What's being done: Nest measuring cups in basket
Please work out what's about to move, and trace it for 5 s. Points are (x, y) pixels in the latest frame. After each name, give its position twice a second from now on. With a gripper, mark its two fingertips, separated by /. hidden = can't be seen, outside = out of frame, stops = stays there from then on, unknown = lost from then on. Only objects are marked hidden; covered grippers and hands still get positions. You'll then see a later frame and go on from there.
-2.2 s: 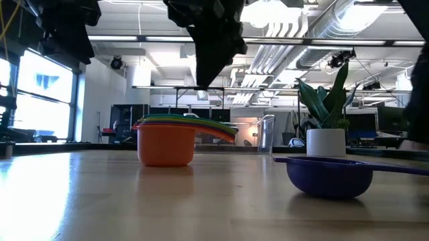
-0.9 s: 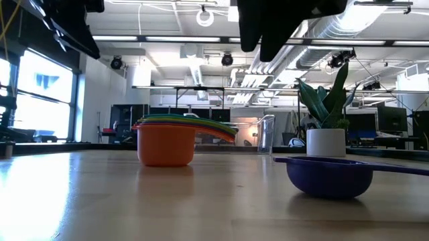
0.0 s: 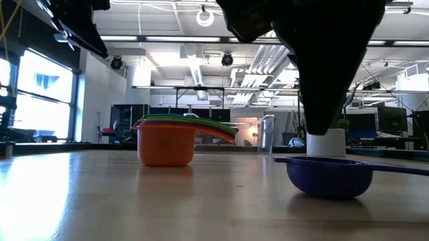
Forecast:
purple measuring cup: (339, 175) (339, 175) (339, 175) (343, 171) (345, 172) (343, 176) (304, 156) (235, 100) (203, 90) (189, 95) (181, 102)
robot's left gripper: (107, 56)/(106, 52) (110, 58)/(109, 55) (111, 57)/(109, 55) (111, 57)/(108, 55) (111, 57)/(108, 55) (111, 57)/(108, 55) (111, 57)/(108, 55) (110, 57)/(108, 54) (106, 57)/(107, 52) (98, 53)/(101, 45) (98, 53)/(101, 46)
robot's right gripper: (318, 136)/(320, 137) (320, 138)/(316, 139) (294, 137)/(295, 138) (293, 138)/(295, 139) (310, 169)/(309, 166) (318, 180)/(317, 175) (309, 174)/(309, 174) (227, 108)/(227, 108) (197, 91)/(197, 91) (178, 100)/(178, 100) (170, 103)/(170, 103)

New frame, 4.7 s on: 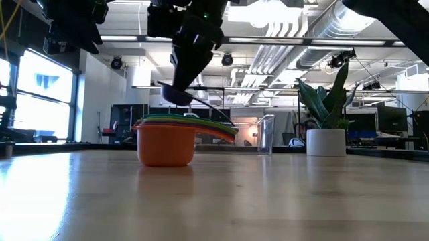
purple measuring cup: (184, 98) (180, 104) (175, 107) (175, 121) stops
robot's left gripper: (98, 53)/(101, 46) (98, 53)/(101, 46) (98, 53)/(100, 46) (98, 53)/(100, 46) (95, 51)/(95, 44) (89, 56)/(87, 50) (97, 43)/(94, 36) (102, 55)/(98, 50) (103, 64)/(99, 60) stops
robot's right gripper: (174, 99)/(174, 99) (170, 105)/(170, 105) (165, 102)/(164, 102) (167, 101)/(166, 101) (178, 76)/(178, 78) (178, 77)/(181, 79) (164, 67)/(169, 71) (156, 48)/(163, 54) (152, 48)/(159, 53) (174, 64)/(178, 68) (214, 81)/(213, 82)

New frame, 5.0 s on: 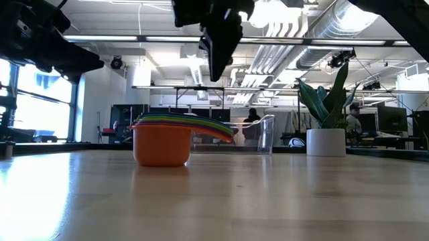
purple measuring cup: (175, 121) (175, 121) (175, 121) (175, 121) (175, 121) (175, 121) (175, 121) (174, 121) (172, 121) (163, 120) (163, 120)
orange and multicoloured measuring cup set: (171, 137) (171, 137) (171, 137) (171, 137) (171, 137) (171, 137) (171, 137) (170, 137) (169, 138) (160, 136) (160, 136)
robot's right gripper: (214, 81)/(213, 82) (231, 80)/(228, 82) (235, 62)/(233, 65) (236, 72)/(235, 74) (212, 72)/(211, 76) (205, 100)/(201, 103) (203, 116)/(198, 120) (198, 134)/(193, 136) (196, 147)/(193, 146) stops

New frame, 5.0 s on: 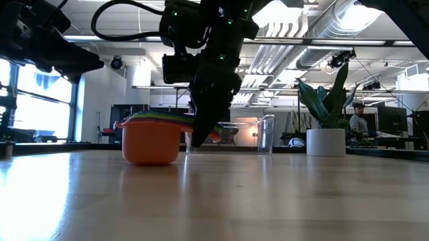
purple measuring cup: (163, 120) (161, 121) (155, 120) (151, 118) (147, 116) (147, 109) (154, 95) (156, 92) (165, 89) (191, 87) (225, 86)
orange and multicoloured measuring cup set: (160, 136) (159, 136) (152, 135) (148, 133) (146, 130) (145, 123) (154, 108) (154, 105) (164, 101) (190, 98) (224, 95)
robot's right gripper: (195, 147)/(194, 146) (193, 146)/(193, 145) (182, 142)/(184, 142) (176, 140)/(181, 140) (169, 136)/(176, 135) (164, 128)/(172, 127) (170, 111)/(177, 111) (168, 109)/(175, 109) (181, 103)/(186, 103) (204, 96)/(209, 97) (236, 97)/(239, 97)

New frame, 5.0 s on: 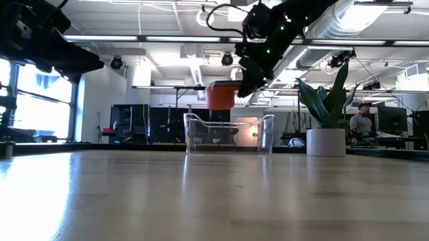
purple measuring cup: (225, 86) (227, 110) (227, 130) stops
orange and multicoloured measuring cup set: (224, 95) (226, 119) (226, 138) stops
robot's right gripper: (236, 97)/(239, 97) (238, 121)/(240, 121) (240, 138)/(241, 138) (240, 138)/(242, 138) (228, 107)/(234, 110) (227, 44)/(233, 54) (284, 40)/(284, 54) (323, 27)/(312, 41) (332, 55)/(320, 66) (334, 78)/(323, 88) (334, 80)/(323, 90)

